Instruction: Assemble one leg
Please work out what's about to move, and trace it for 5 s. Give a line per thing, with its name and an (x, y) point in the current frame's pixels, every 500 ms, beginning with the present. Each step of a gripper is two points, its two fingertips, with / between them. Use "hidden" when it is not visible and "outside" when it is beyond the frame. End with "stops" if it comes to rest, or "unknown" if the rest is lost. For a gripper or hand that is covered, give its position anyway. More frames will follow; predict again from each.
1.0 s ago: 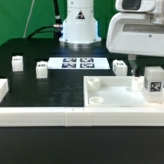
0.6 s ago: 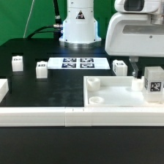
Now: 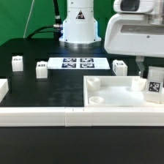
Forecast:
gripper: (148, 78)/(163, 80) (147, 77)/(159, 81) (150, 77)/(154, 81) (151, 75)/(155, 84) (148, 76)/outside (143, 76)/outside (140, 78)/outside (143, 79)/outside (147, 79)/(163, 81) (147, 79)/(161, 82) (148, 78)/(156, 82)

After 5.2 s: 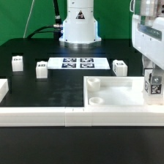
gripper: (149, 78)/(154, 82) (151, 77)/(153, 82) (145, 75)/(163, 85) (140, 76)/outside (138, 78)/outside (144, 79)/outside (146, 79)/(162, 81) (148, 78)/(161, 82) (150, 78)/(157, 82) (152, 77)/(154, 82) (151, 75)/(157, 85)

